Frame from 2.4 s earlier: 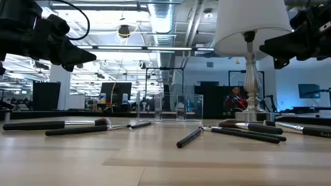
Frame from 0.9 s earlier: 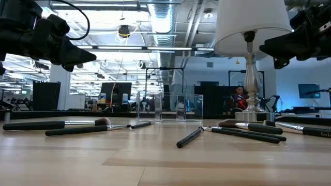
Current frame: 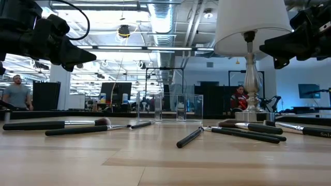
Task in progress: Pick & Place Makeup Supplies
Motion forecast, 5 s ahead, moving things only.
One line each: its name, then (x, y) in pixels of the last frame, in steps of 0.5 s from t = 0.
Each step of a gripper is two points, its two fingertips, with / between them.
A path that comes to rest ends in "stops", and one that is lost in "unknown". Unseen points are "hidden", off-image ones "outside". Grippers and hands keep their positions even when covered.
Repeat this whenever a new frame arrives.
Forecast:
robot's left gripper: (96, 59)/(96, 58) (96, 59)/(96, 59) (96, 59)/(96, 59) (96, 59)/(96, 58) (97, 50)/(97, 50) (99, 51)/(98, 48) (108, 72)/(107, 67) (101, 110)/(101, 107) (91, 116)/(91, 114) (89, 117)/(89, 115) (93, 127)/(95, 126)
robot's right gripper: (264, 45)/(260, 49) (264, 45)/(260, 49) (264, 45)/(260, 49) (264, 45)/(260, 49) (264, 45)/(260, 49) (264, 45)/(260, 49) (264, 34)/(260, 40) (267, 12)/(262, 19) (271, 1)/(266, 8) (264, 13)/(260, 19) (264, 13)/(260, 20)

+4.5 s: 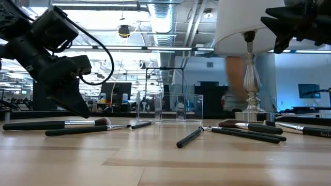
thin black makeup brush: hidden hidden hidden (92, 99) (139, 43) (154, 71) (155, 86) (149, 97) stops
robot's left gripper: (89, 117)/(89, 115) (93, 127)/(95, 126) (94, 127)/(94, 127) (129, 82)/(129, 82) (155, 18)/(155, 18) (171, 50)/(171, 50) (171, 63)/(171, 63) (163, 75)/(164, 75) (157, 58)/(158, 55) (134, 34)/(133, 29) (128, 43)/(126, 40)
robot's right gripper: (264, 13)/(260, 19) (264, 13)/(260, 20) (263, 16)/(260, 22) (254, 27)/(252, 33) (247, 27)/(245, 33) (244, 27)/(242, 33) (244, 25)/(242, 32) (244, 24)/(243, 31) (243, 21)/(241, 29) (205, 1)/(203, 15) (223, 62)/(231, 70)

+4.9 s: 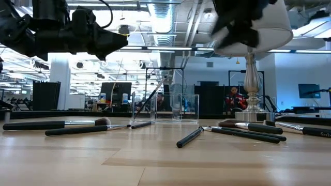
black makeup brush with white lettering: (301, 130) (301, 130) (301, 130) (290, 120) (242, 85) (204, 73) (193, 56) (181, 77) (180, 91) (182, 99) (183, 102)
robot's right gripper: (212, 42)/(218, 53) (256, 109)/(265, 111) (271, 122)/(278, 119) (279, 135)/(281, 134) (218, 72)/(218, 72) (192, 57)/(193, 57) (186, 31)/(187, 31) (174, 63)/(174, 64) (176, 72)/(177, 72) (180, 79)/(182, 80) (161, 51)/(164, 54)

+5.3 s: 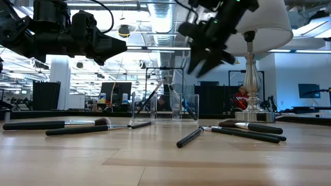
large angled brown-bristle brush: (250, 127) (250, 127) (250, 127) (244, 126) (225, 92) (201, 37) (163, 38) (159, 60) (161, 81) (155, 91) (154, 92)
robot's left gripper: (127, 48)/(126, 45) (127, 48)/(126, 44) (127, 48)/(126, 44) (127, 48)/(126, 44) (127, 48)/(126, 45) (127, 48)/(126, 44) (127, 48)/(126, 44) (127, 48)/(126, 45) (127, 49)/(126, 45) (127, 49)/(126, 45) (115, 32)/(108, 24)
robot's right gripper: (189, 74)/(197, 78) (226, 106)/(239, 108) (234, 133)/(249, 131) (227, 129)/(237, 128) (214, 124)/(217, 124) (192, 34)/(195, 34) (157, 31)/(159, 32) (154, 52)/(156, 53) (153, 74)/(155, 75) (152, 77)/(158, 79) (160, 14)/(166, 22)

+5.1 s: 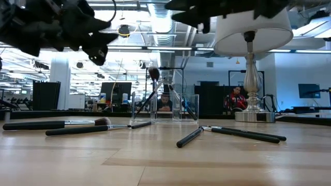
large angled brown-bristle brush: (154, 92) (154, 92) (154, 92) (154, 92) (154, 92) (154, 93) (155, 93) (155, 93) (156, 93) (163, 94) (169, 95)
thick round-head powder brush: (57, 125) (59, 125) (61, 125) (63, 125) (66, 118) (74, 109) (104, 93) (133, 77) (157, 64) stops
robot's left gripper: (119, 38)/(112, 29) (100, 90)/(98, 85) (92, 126)/(91, 125) (95, 106)/(91, 104) (95, 134)/(92, 136) (120, 78)/(120, 78) (143, 26)/(143, 25) (170, 47)/(170, 46) (169, 52)/(169, 51) stops
robot's right gripper: (166, 8)/(171, 18) (172, 5)/(177, 14) (171, 1)/(175, 10) (171, 4)/(175, 14) (171, 7)/(175, 16) (171, 6)/(175, 16) (171, 6)/(174, 15) (171, 9)/(175, 19) (175, 37)/(180, 44) (167, 36)/(173, 43) (166, 44)/(173, 50)

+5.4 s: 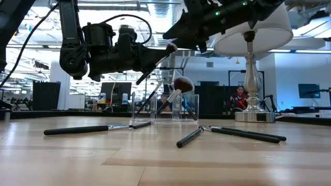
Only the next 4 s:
thin black makeup brush: (150, 97) (150, 97) (150, 97) (150, 97) (150, 97) (150, 97) (147, 97) (143, 96) (142, 95)
thick round-head powder brush: (156, 64) (156, 64) (156, 63) (157, 65) (162, 66) (160, 69) (154, 81) (147, 92) (146, 95)
robot's left gripper: (169, 54)/(168, 53) (169, 53)/(169, 52) (169, 51)/(169, 50) (169, 50)/(168, 48) (160, 39)/(159, 36) (119, 37)/(116, 32) (113, 49)/(110, 44) (111, 48)/(106, 43) (110, 43)/(106, 36)
robot's right gripper: (163, 37)/(168, 45) (165, 43)/(169, 50) (168, 48)/(168, 49) (169, 51)/(169, 51) (172, 47)/(172, 48) (170, 53)/(170, 53) (156, 76)/(156, 77) (143, 70)/(148, 72) (148, 49)/(153, 53)

